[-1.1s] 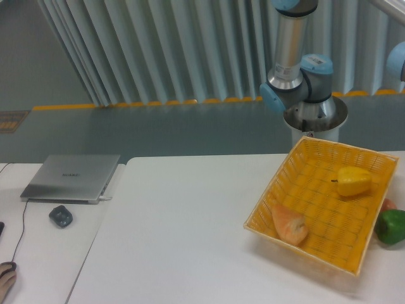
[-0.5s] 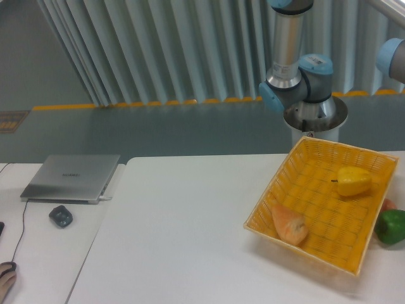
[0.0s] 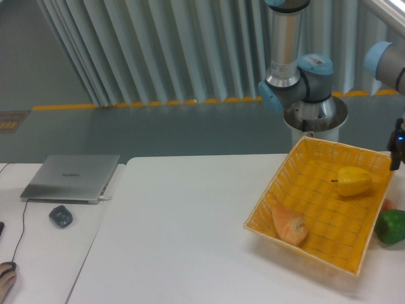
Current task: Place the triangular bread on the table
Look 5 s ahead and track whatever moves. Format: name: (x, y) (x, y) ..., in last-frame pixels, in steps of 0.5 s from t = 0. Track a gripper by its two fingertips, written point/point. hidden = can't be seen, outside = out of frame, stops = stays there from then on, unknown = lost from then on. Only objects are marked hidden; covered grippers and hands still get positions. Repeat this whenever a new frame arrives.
triangular bread: (289, 225) (289, 225) (289, 225) (289, 225) (290, 226) (292, 228) (296, 228) (320, 217) (358, 202) hidden hidden
gripper: outside/(404, 171) (369, 200)/(344, 177) (340, 201)/(313, 180) (304, 224)/(279, 206) (304, 228)/(279, 210) (298, 234)/(275, 218) (287, 226)/(287, 226) (300, 217)/(300, 217) (383, 189)/(383, 189) outside outside

